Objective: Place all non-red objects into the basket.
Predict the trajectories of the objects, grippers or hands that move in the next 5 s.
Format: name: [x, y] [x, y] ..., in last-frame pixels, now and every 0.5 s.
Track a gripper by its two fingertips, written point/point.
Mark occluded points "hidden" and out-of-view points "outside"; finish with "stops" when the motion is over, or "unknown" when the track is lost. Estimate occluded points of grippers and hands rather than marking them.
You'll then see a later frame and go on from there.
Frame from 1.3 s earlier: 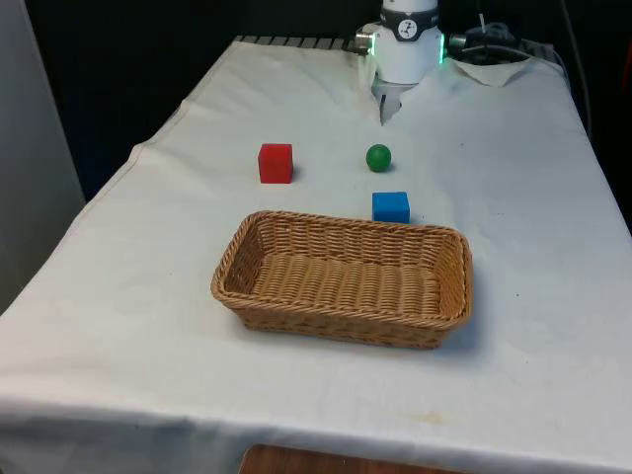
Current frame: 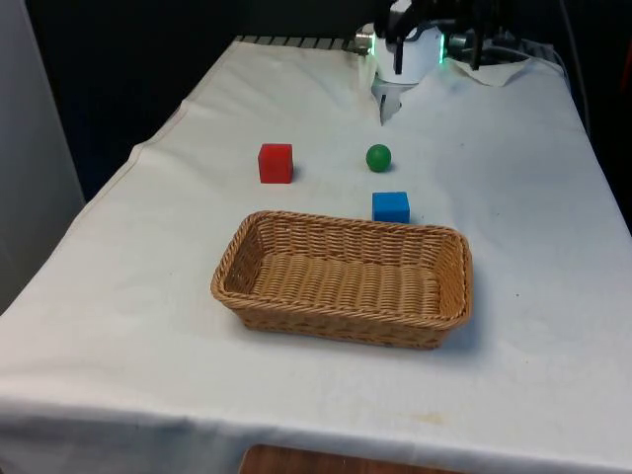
blue cube: [391, 212] [391, 212] [391, 212] [391, 212] [391, 212] [391, 212] [391, 212] [400, 211] [402, 210] [396, 188] [390, 165]
black two-finger gripper: [398, 73]/[475, 68] [385, 108]/[459, 105] [372, 144]/[442, 141] [359, 179]/[426, 178] [361, 187]/[426, 186] [364, 200]/[429, 198] [369, 217]/[433, 214] [379, 222]/[424, 221] [382, 221]/[422, 220] [375, 199]/[417, 197] [367, 176]/[413, 174]

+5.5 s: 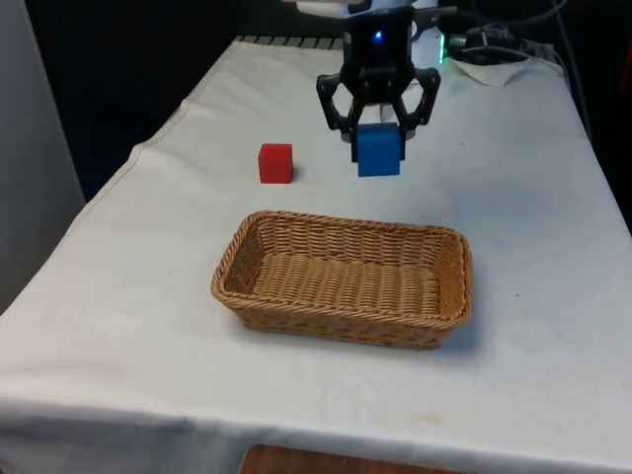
blue cube: [378, 150] [349, 181] [321, 205] [315, 227] [309, 248] [303, 266] [299, 265] [294, 265] [294, 273] stops
black two-finger gripper: [354, 161]/[402, 159] [325, 192]/[374, 191] [297, 215]/[346, 216] [292, 236]/[339, 238] [286, 257]/[333, 259] [281, 273]/[327, 276] [276, 272]/[322, 276] [272, 272]/[318, 276] [258, 267]/[332, 275] [260, 235]/[335, 243] [267, 188]/[344, 193]

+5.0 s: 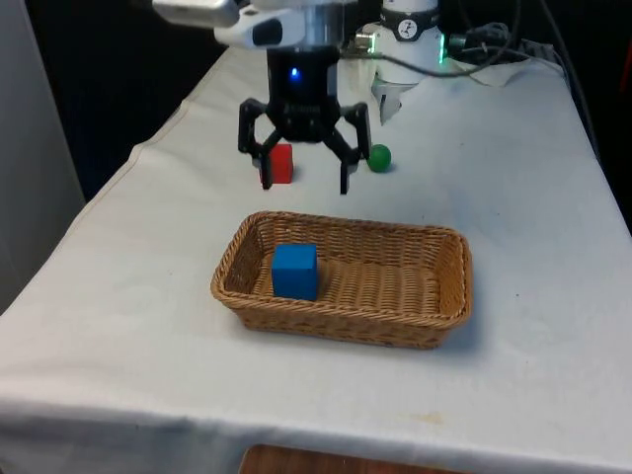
black two-finger gripper: [267, 188]/[344, 193] [281, 147]/[358, 148] [296, 106]/[373, 104] [316, 79]/[391, 73] [335, 65]/[406, 61] [345, 71]/[412, 70] [351, 90]/[414, 88] [352, 112]/[412, 111] [350, 130]/[408, 130] [351, 143]/[408, 145] [351, 154]/[406, 157]

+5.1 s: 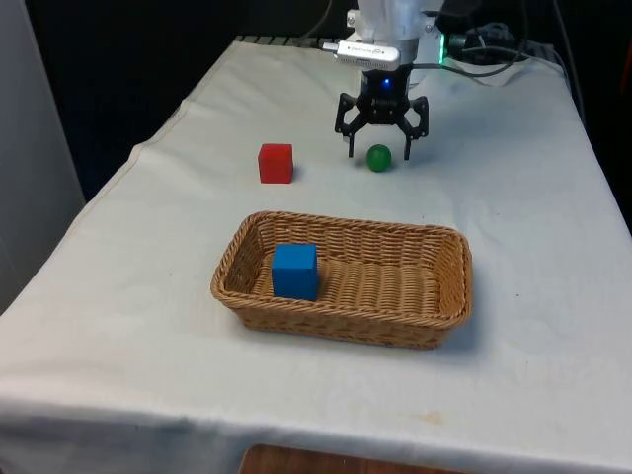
black two-finger gripper: [351, 156]/[406, 159] [350, 156]/[406, 159] [349, 157]/[406, 160] [349, 157]/[405, 160] [349, 157]/[404, 161] [349, 157]/[404, 161] [349, 157]/[404, 161] [349, 157]/[404, 161] [351, 159]/[400, 162] [355, 162]/[393, 164] [359, 161]/[389, 162]

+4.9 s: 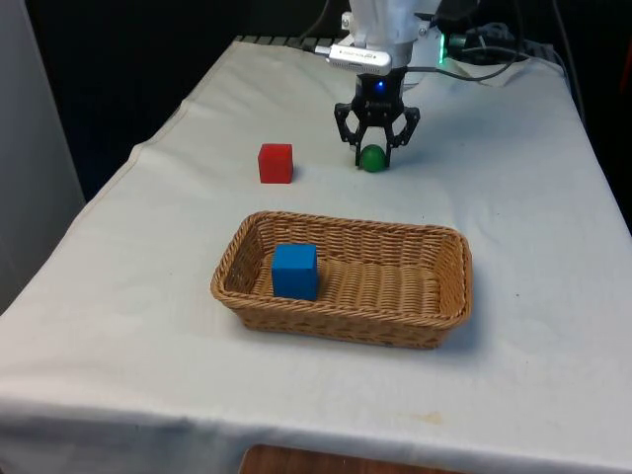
green ball: [372, 158] [383, 138] [400, 123] [424, 115] [448, 106] [459, 128] [456, 164] [427, 202] [398, 240] [385, 257] [375, 268]
black two-finger gripper: [357, 165]/[387, 166] [367, 146]/[399, 147] [383, 133]/[416, 132] [406, 124]/[441, 123] [430, 118]/[467, 116] [438, 140]/[480, 138] [436, 177]/[478, 176] [406, 214]/[448, 214] [376, 250]/[419, 252] [361, 262]/[419, 265] [350, 268]/[428, 272]

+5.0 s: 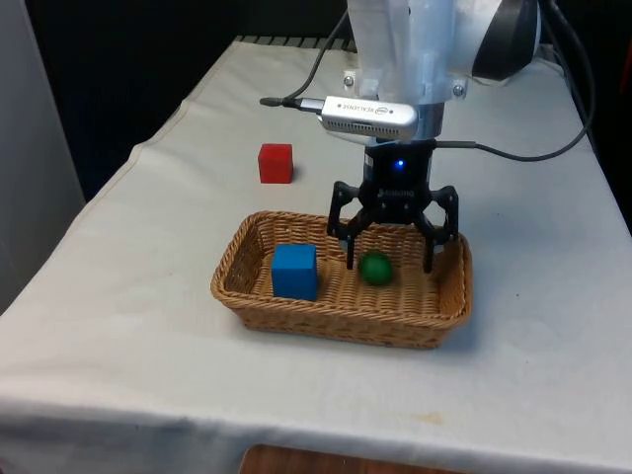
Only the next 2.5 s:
green ball: [375, 268] [364, 262] [352, 257] [345, 254] stops
black two-finger gripper: [350, 268]/[428, 272] [350, 231]/[430, 233] [351, 194]/[433, 195] [352, 155]/[434, 156] [354, 122]/[436, 119] [353, 91]/[434, 86]

